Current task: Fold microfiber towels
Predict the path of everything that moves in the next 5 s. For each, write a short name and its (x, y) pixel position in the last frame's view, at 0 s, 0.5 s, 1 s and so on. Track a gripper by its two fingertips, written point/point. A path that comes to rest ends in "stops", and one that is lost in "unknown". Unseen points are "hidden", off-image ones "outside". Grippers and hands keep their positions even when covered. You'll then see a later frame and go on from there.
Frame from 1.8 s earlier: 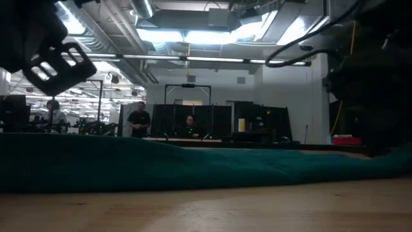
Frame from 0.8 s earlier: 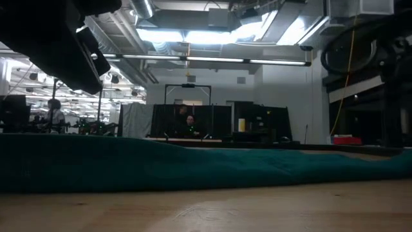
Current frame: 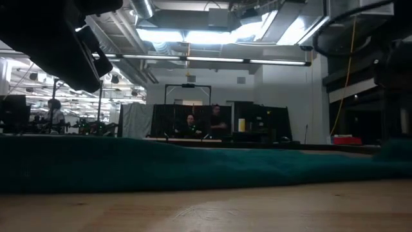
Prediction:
teal microfiber towel: (187, 166) (195, 172) (206, 179) (218, 179) (230, 180) (235, 180) (236, 180) (246, 173) (255, 169) stops
robot's left gripper: (95, 87)/(95, 86) (92, 99)/(91, 99) (117, 145)/(117, 145) (182, 153)/(182, 153) (195, 100)/(195, 100) (157, 88)/(157, 88) (144, 66)/(144, 66) (129, 69)/(129, 69) (129, 69)/(129, 69) (170, 114)/(170, 114) (193, 134)/(193, 134)
robot's right gripper: outside outside outside outside outside (322, 86)/(326, 94) (372, 211)/(376, 217) outside outside outside outside

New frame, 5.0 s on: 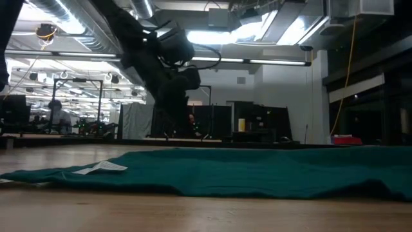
teal microfiber towel: (256, 170) (249, 169) (216, 164) stops
robot's left gripper: (193, 134)/(193, 134) (175, 153)/(175, 153) (150, 144)/(150, 144) (92, 63)/(91, 63) (28, 108)/(27, 109) (32, 63)/(28, 62) (50, 119)/(39, 121) (60, 131)/(50, 134) (4, 156)/outside (4, 160)/outside (8, 167)/outside

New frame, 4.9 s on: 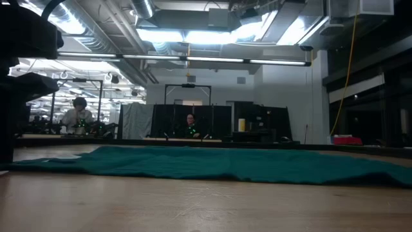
teal microfiber towel: (216, 164) (221, 164) (226, 164) (229, 156) (245, 131) (248, 136) (248, 133) (243, 130) (238, 137) (239, 153) (239, 153)
robot's left gripper: (7, 167)/outside (19, 165)/(9, 168) (26, 162)/(26, 163) (62, 119)/(62, 119) (110, 94)/(110, 94) (135, 95)/(136, 95) (156, 95)/(156, 95) (157, 97)/(158, 97) (160, 92)/(163, 92) (184, 105)/(185, 105) (196, 110)/(196, 110)
robot's right gripper: outside outside outside outside (378, 99)/(378, 99) (340, 90)/(340, 90) (327, 76)/(327, 76) (318, 83)/(318, 83) (313, 82)/(316, 81) (320, 94)/(323, 95) (347, 116)/(347, 116)

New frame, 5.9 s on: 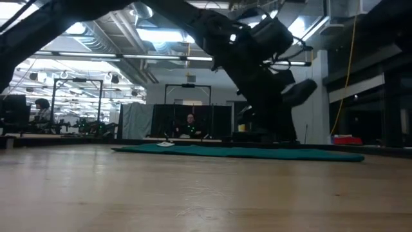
teal microfiber towel: (239, 153) (239, 153) (239, 153) (239, 153) (247, 157) (246, 167) (241, 173) (241, 173) (242, 172) (246, 170) (250, 168)
robot's left gripper: (295, 137)/(295, 137) (291, 156)/(291, 156) (296, 139)/(296, 139) (284, 149)/(284, 149) (272, 166)/(272, 166) (197, 164)/(197, 164) (151, 100)/(151, 100) (133, 123)/(133, 123) (153, 137)/(153, 137) (172, 151)/(172, 151) (219, 147)/(219, 147)
robot's right gripper: (358, 27)/(357, 30) outside outside outside outside outside outside outside outside outside outside

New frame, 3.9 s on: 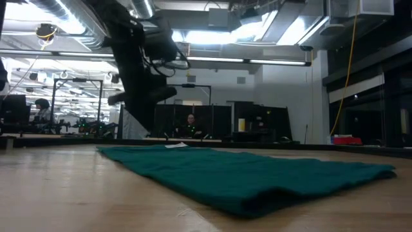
teal microfiber towel: (241, 173) (245, 171) (249, 169) (251, 168) (251, 168) (251, 168) (251, 168) (252, 168) (251, 168) stops
robot's left gripper: (150, 130)/(150, 130) (165, 151)/(165, 151) (213, 149)/(213, 149) (217, 97)/(217, 97) (156, 87)/(156, 87) (163, 122)/(160, 121) (158, 130)/(154, 128) (162, 171)/(154, 171) (167, 180)/(160, 180) (131, 192)/(118, 194) (136, 192)/(125, 195)
robot's right gripper: outside outside outside outside outside outside/(404, 105) outside/(386, 161) outside/(378, 160) outside/(379, 187) (387, 155)/(359, 155) (400, 157)/(363, 157)

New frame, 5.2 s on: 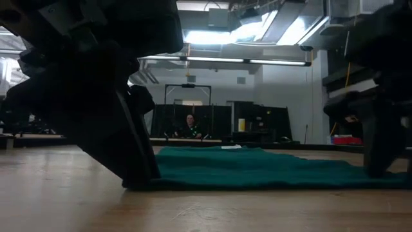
teal microfiber towel: (248, 169) (255, 169) (259, 162) (259, 136) (253, 125) (243, 122) (237, 125) (233, 127) (223, 130) (213, 132) (213, 136)
robot's left gripper: (141, 191)/(132, 194) (139, 191)/(131, 193) (143, 187)/(143, 187) (155, 96)/(155, 96) (196, 77)/(196, 77) (190, 82)/(190, 82) (194, 88)/(194, 88) (193, 92)/(193, 92) (190, 94)/(190, 94) (196, 91)/(196, 91) (212, 77)/(214, 75)
robot's right gripper: (409, 180)/(367, 176) (392, 190)/(367, 187) (390, 186)/(387, 186) (386, 88)/(385, 88) (302, 98)/(301, 98) (280, 78)/(280, 78) (263, 87)/(263, 87) (257, 90)/(257, 90) (256, 98)/(256, 98) stops

